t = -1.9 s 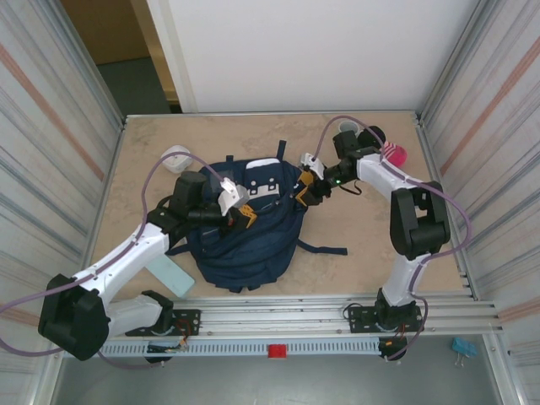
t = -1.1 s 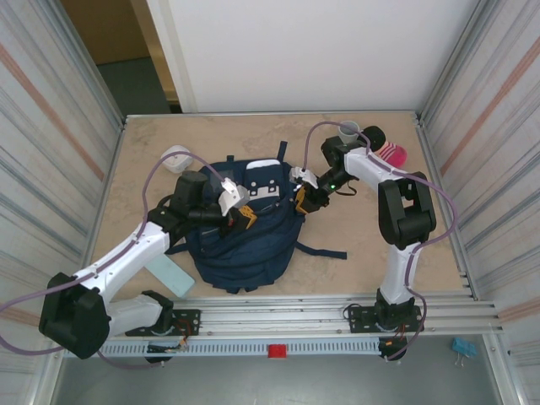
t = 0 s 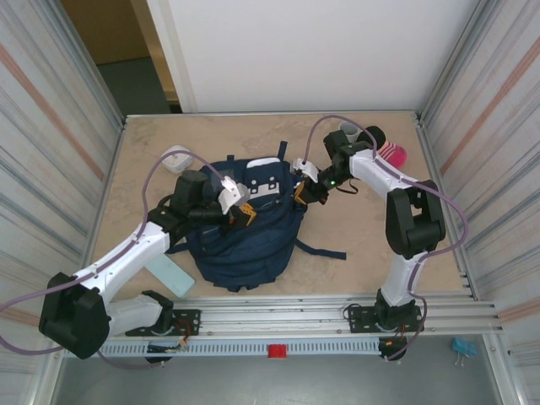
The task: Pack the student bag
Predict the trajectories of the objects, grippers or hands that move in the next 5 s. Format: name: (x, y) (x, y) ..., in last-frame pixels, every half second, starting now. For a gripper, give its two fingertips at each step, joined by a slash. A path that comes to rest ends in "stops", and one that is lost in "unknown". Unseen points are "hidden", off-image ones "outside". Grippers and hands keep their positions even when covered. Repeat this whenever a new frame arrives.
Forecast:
navy blue backpack: (246, 221) (250, 219) (250, 219) (249, 217) (249, 217) (249, 217) (249, 217) (249, 217) (248, 216) (248, 213) (249, 208)
robot's left gripper: (254, 212)/(254, 213) (254, 211)/(254, 212) (254, 211)/(254, 212) (253, 209)/(253, 210) (252, 209)/(252, 210) (252, 209)/(252, 210) (252, 210)/(252, 210) (252, 208)/(252, 209) (252, 208)/(252, 209) (250, 204)/(251, 205) (259, 197)/(259, 198)
robot's right gripper: (298, 199)/(298, 198) (300, 203)/(301, 202) (296, 211)/(297, 206) (295, 212)/(297, 208) (303, 195)/(309, 191) (294, 201)/(298, 199) (293, 204)/(294, 203) (291, 203)/(293, 202) (290, 199)/(291, 199) (292, 199)/(292, 199) (284, 213)/(285, 212)

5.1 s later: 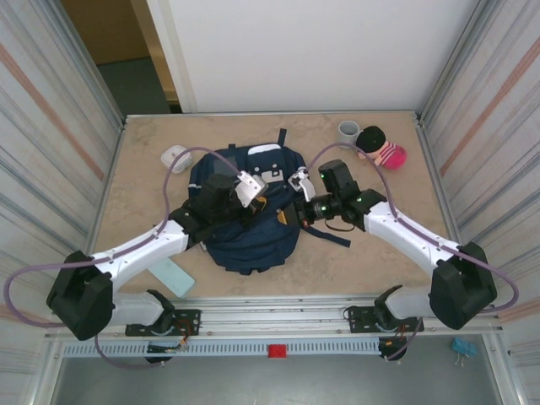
navy blue backpack: (250, 207) (251, 206) (252, 207) (252, 210) (252, 210) (252, 210) (251, 211) (256, 210) (264, 210) (269, 209) (269, 209)
robot's left gripper: (262, 197)/(263, 198) (265, 194)/(266, 195) (268, 202)/(268, 202) (268, 205)/(269, 206) (251, 205)/(262, 212) (262, 235)/(275, 239) (266, 233)/(279, 236) (268, 235)/(272, 235) (260, 237)/(261, 237) (250, 237)/(250, 237) (262, 233)/(262, 233)
robot's right gripper: (281, 216)/(281, 216) (284, 210)/(291, 210) (289, 202)/(296, 210) (286, 199)/(287, 200) (284, 203)/(285, 205) (282, 204)/(283, 205) (279, 204)/(280, 205) (279, 206)/(280, 207) (288, 204)/(289, 205) (298, 193)/(304, 203) (279, 205)/(285, 215)

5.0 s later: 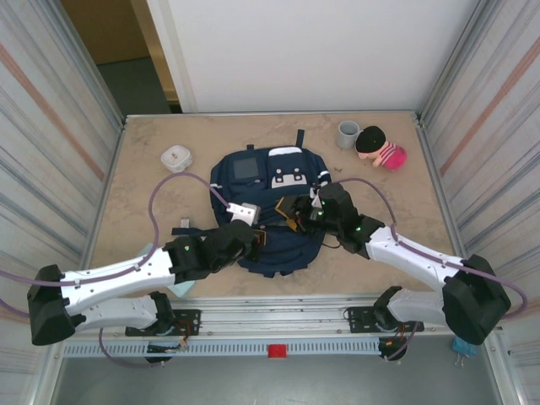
navy blue backpack: (269, 209) (283, 211) (289, 206) (294, 198) stops
light blue flat notebook: (166, 270) (166, 270) (166, 270) (166, 270) (166, 270) (166, 270) (167, 271) (171, 264) (188, 246) (209, 229) (218, 223)
robot's left gripper: (262, 233)/(262, 233) (238, 222)/(238, 222) (213, 211)/(216, 210) (199, 207)/(221, 200) (164, 249)/(188, 227) (150, 281)/(173, 256) (163, 286)/(182, 266) (169, 280)/(182, 264) (190, 256)/(200, 238) (215, 238)/(223, 220) (223, 232)/(229, 213)
robot's right gripper: (279, 205)/(285, 215) (298, 187)/(299, 189) (303, 179)/(304, 180) (304, 174)/(313, 183) (323, 204)/(342, 213) (300, 209)/(319, 214) (294, 206)/(314, 211) (291, 203)/(310, 208) (267, 211)/(282, 215) (239, 236)/(255, 236) (232, 232)/(245, 230)

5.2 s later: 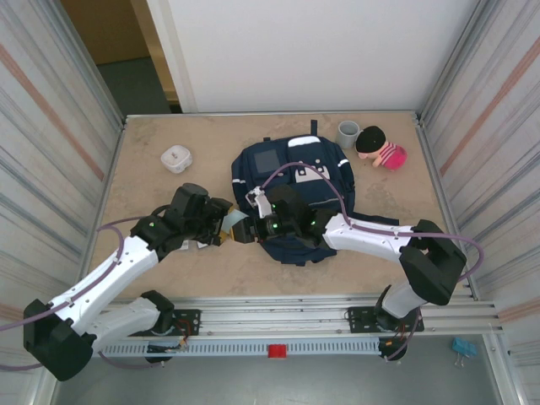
light blue flat notebook: (220, 222) (257, 187) (293, 167) (330, 169) (348, 173) (359, 174) (366, 184) (344, 192) (303, 194) (278, 192) (271, 190)
robot's left gripper: (226, 229)/(231, 210) (221, 222)/(230, 200) (217, 195)/(238, 191) (268, 197)/(281, 214) (295, 201)/(301, 224) (295, 203)/(297, 206) (288, 179)/(288, 180) (288, 172)/(288, 173) (287, 169)/(288, 169) (289, 166)/(290, 167) (285, 163)/(286, 163)
robot's right gripper: (232, 231)/(242, 229) (249, 217)/(255, 217) (325, 175)/(330, 178) (351, 184)/(355, 189) (355, 187)/(358, 192) (360, 188)/(363, 193) (373, 196)/(377, 202) (337, 216)/(341, 221) (304, 206)/(307, 212) (285, 193)/(288, 199) (277, 193)/(282, 208)

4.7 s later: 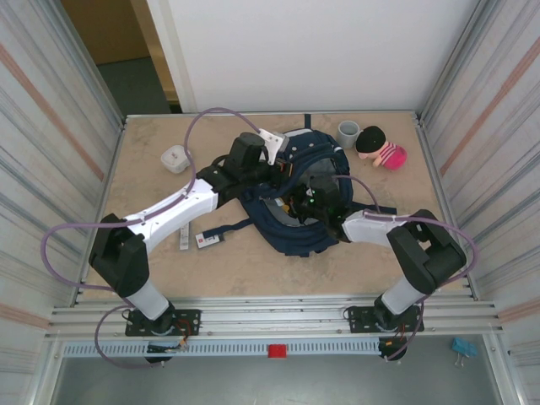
small white printed box: (209, 238) (209, 238) (209, 238) (209, 238) hidden hidden hidden (213, 243) (217, 251) (219, 254) (219, 255)
robot's left gripper: (289, 165)/(289, 165) (281, 161)/(281, 161) (271, 165)/(278, 168) (216, 182)/(240, 183) (204, 239)/(227, 235) (211, 240)/(234, 237) (215, 254)/(240, 254) (205, 242)/(231, 242) (213, 254)/(239, 257) (210, 244)/(238, 249) (211, 244)/(233, 254)
robot's right gripper: (279, 192)/(282, 198) (281, 194)/(288, 212) (305, 192)/(317, 207) (288, 193)/(305, 200) (268, 203)/(285, 207) stops

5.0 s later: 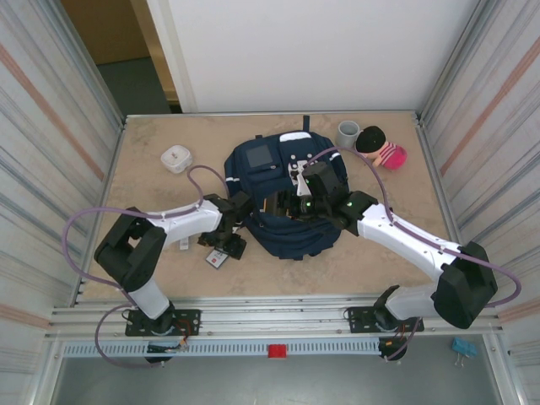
small white printed box: (219, 255) (222, 256) (227, 248) (236, 229) (239, 230) (252, 222) (308, 190) (350, 189) (348, 194) (347, 202) (310, 202)
robot's left gripper: (211, 244)/(233, 254) (217, 248)/(233, 253) (223, 238)/(238, 238) (229, 225)/(241, 217) (233, 226)/(243, 216) (231, 225)/(244, 213) (242, 193)/(264, 197) (292, 202)/(302, 227) (293, 198)/(299, 211) (284, 174)/(285, 175) (282, 171)/(283, 171)
robot's right gripper: (267, 205)/(284, 209) (268, 205)/(285, 209) (265, 209)/(282, 212) (255, 236)/(268, 237) (245, 235)/(252, 234) (249, 231)/(252, 231) (323, 192)/(325, 193) (353, 199)/(355, 201) (352, 202)/(354, 204) (349, 210)/(351, 213) (314, 208)/(316, 210)

